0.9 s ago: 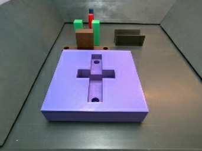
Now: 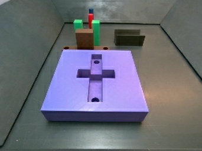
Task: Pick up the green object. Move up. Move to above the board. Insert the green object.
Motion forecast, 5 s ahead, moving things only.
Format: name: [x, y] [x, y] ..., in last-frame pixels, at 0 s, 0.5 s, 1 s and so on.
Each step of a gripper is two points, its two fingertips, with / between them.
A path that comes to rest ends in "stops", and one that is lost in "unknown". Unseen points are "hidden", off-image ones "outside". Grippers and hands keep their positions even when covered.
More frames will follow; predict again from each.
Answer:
green U-shaped block: [87, 33] [87, 33] [87, 33] [87, 33] [87, 33] [87, 33] [87, 33] [89, 32] [91, 32] stops
gripper: outside outside [107, 4]/[86, 3] [113, 18]/[92, 17] [111, 22]/[90, 21] [110, 27]/[90, 26] [109, 30]/[90, 29] [109, 30]/[89, 29] [105, 30]/[96, 29] [105, 29]/[96, 28] [105, 30]/[96, 30]

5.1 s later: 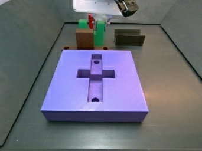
green U-shaped block: [92, 33] [91, 23] hidden hidden hidden hidden [90, 17] [96, 44] [95, 52] [98, 57] [97, 59]
gripper: [105, 31]/[96, 30] [105, 18]/[96, 18] outside outside outside outside [118, 8]/[100, 9] [118, 38]/[101, 38] [119, 46]/[103, 47] [120, 52]/[105, 52] [119, 54]/[103, 55]

